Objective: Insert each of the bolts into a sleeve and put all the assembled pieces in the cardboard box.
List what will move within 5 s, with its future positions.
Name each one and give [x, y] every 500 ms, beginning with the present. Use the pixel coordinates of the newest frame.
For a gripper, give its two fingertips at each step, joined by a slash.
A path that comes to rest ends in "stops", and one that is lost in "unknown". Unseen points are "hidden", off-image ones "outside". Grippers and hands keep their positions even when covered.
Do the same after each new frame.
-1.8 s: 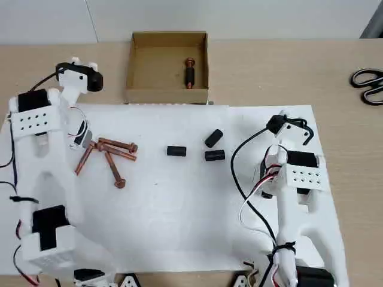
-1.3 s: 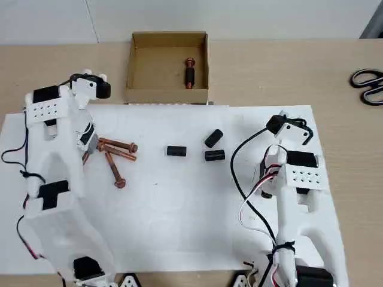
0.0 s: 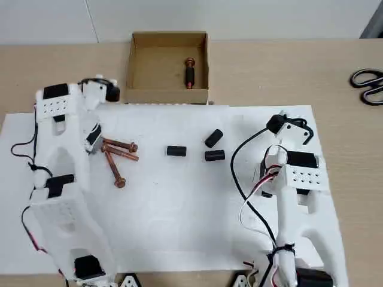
copper bolt: hidden [93, 132] [90, 117] [68, 155] [79, 163] [99, 154] [136, 152] [158, 155] [162, 158] [165, 162] [168, 166]
black sleeve: [267, 190] hidden hidden hidden hidden [202, 169] [194, 174] [188, 180] [187, 182] [185, 185] [184, 187]
left gripper: [89, 144]/[98, 147] [92, 118]/[101, 121] [86, 112]/[96, 113] [63, 149]/[76, 147] [73, 157]/[85, 151] [92, 146]/[103, 141] [125, 145]/[137, 140] [145, 149]/[159, 143] [150, 151]/[163, 146] [153, 154]/[166, 150] [156, 157]/[169, 153]
right gripper: [262, 184]/[275, 187] [280, 172]/[294, 174] [278, 167]/[291, 166] [260, 167]/[274, 164] [219, 174]/[231, 168] [202, 174]/[213, 166] [187, 179]/[199, 170] [181, 184]/[194, 175] [181, 186]/[193, 177] [179, 189]/[191, 179] [178, 191]/[190, 182]

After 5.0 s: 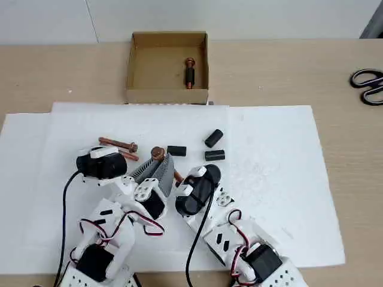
copper bolt: [168, 166] [172, 171] [177, 177] [177, 180] [180, 182] [181, 186] [181, 188] [183, 187] [222, 163] [248, 134] [239, 91]
black sleeve: [184, 187] [184, 187] hidden hidden hidden hidden hidden [182, 188] [222, 164] [248, 135] [238, 93]
left gripper: [156, 157]/[169, 153] [161, 164]/[174, 160] [166, 171]/[179, 168] [166, 171]/[179, 169] [163, 168]/[182, 176] [164, 163]/[187, 177] [154, 158]/[170, 166] [134, 153]/[139, 152] [104, 170]/[111, 170] [105, 173]/[111, 173] [105, 173]/[111, 173]
right gripper: [178, 191]/[190, 182] [179, 191]/[190, 182] [177, 192]/[189, 182] [178, 193]/[189, 183] [178, 192]/[190, 183] [178, 194]/[189, 184] [177, 194]/[189, 184] [177, 194]/[189, 184] [215, 166]/[228, 159] [239, 126]/[258, 124] [229, 88]/[247, 86]

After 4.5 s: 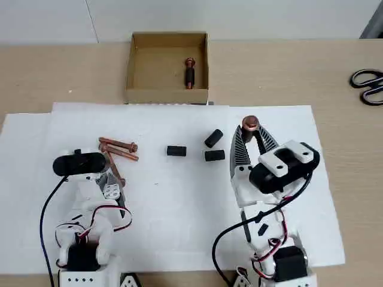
copper bolt: [248, 134] [239, 91] hidden hidden hidden [147, 78] [141, 81] stops
black sleeve: [248, 135] [238, 93] hidden hidden hidden [150, 84] [143, 87] stops
assembled bolt and sleeve: [190, 74] [190, 74] [190, 74] hidden hidden hidden [199, 74] stops
right gripper: [239, 126]/[258, 124] [229, 88]/[247, 86] [206, 51]/[220, 48] [182, 39]/[194, 36] [172, 45]/[187, 40] [178, 58]/[195, 53] [187, 86]/[203, 83] [191, 103]/[208, 100] [199, 126]/[226, 119] [201, 135]/[231, 126] [198, 134]/[229, 127]

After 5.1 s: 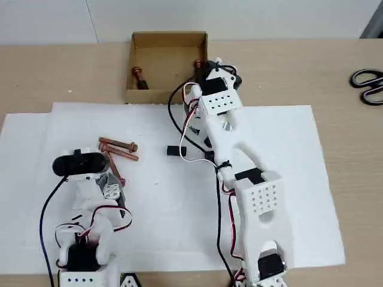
black sleeve: [212, 139] [208, 136] [207, 141] [214, 137] [225, 142] [248, 166] [267, 182] [275, 189] [274, 192] [273, 195] [273, 197]
black sleeve: [215, 155] [215, 155] [215, 158] [217, 165] [218, 168] stops
left gripper: [105, 173]/[111, 173] [105, 173]/[111, 173] [104, 172]/[110, 172] [93, 164]/[99, 163] [76, 145]/[82, 144] [77, 137]/[84, 137] [88, 138]/[95, 140] [97, 138]/[102, 144] [103, 138]/[106, 148] [109, 139]/[109, 152] [116, 136]/[114, 150]
right gripper: [197, 134]/[228, 127] [200, 134]/[229, 127] [200, 137]/[219, 135] [207, 132]/[222, 133] [218, 136]/[233, 139] [241, 159]/[255, 163] [260, 175]/[275, 179] [268, 182]/[283, 186] [267, 185]/[282, 189] [266, 188]/[281, 192] [265, 190]/[281, 194]

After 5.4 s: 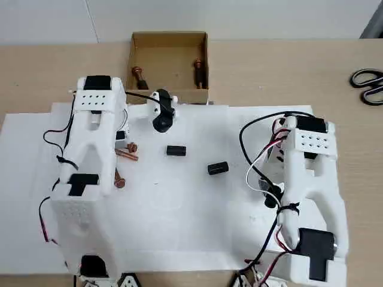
copper bolt: [119, 144] [119, 144] [119, 144] [119, 144] [125, 129] hidden [102, 53] [78, 95] [88, 132] [108, 160] [140, 167]
black sleeve: [273, 197] [273, 197] [273, 197] [273, 197] [273, 197] [260, 178] [239, 176] hidden hidden [225, 162] [187, 176]
left gripper: [121, 132]/[120, 147] [124, 136]/[122, 151] [127, 141]/[126, 151] [128, 141]/[127, 149] [134, 125]/[133, 135] [127, 80]/[130, 87] [99, 44]/[109, 50] [73, 88]/[86, 89] [80, 126]/[93, 125] [97, 154]/[111, 150] [125, 159]/[139, 153]
right gripper: [265, 190]/[281, 194] [265, 190]/[281, 194] [265, 190]/[281, 194] [265, 190]/[281, 194] [265, 190]/[281, 194] [253, 171]/[268, 175] [232, 169]/[247, 172] [231, 169]/[246, 170] [228, 164]/[245, 162] [216, 163]/[233, 159] [181, 180]/[194, 171]

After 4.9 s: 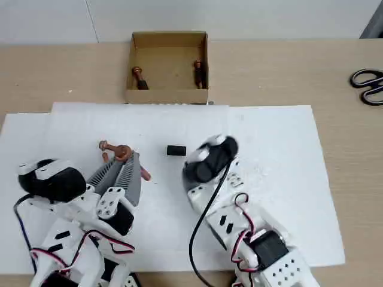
copper bolt: [135, 165] [151, 172] [155, 173] [157, 172] [156, 172] [167, 182] [173, 187] [175, 190] [176, 192] stops
black sleeve: [191, 174] [177, 185] [174, 191] [174, 191] [174, 191] [176, 193] [177, 193] hidden hidden hidden [178, 194]
left gripper: [121, 157]/[135, 152] [136, 162]/[149, 157] [141, 162]/[154, 157] [143, 162]/[156, 157] [141, 164]/[156, 159] [153, 173]/[167, 171] [159, 178]/[173, 177] [161, 179]/[178, 179] [159, 174]/[178, 176] [156, 168]/[167, 170] [154, 164]/[160, 166]
right gripper: [184, 178]/[198, 169] [169, 188]/[183, 178] [164, 193]/[179, 181] [165, 194]/[180, 181] [165, 194]/[180, 181] [168, 195]/[181, 181] stops

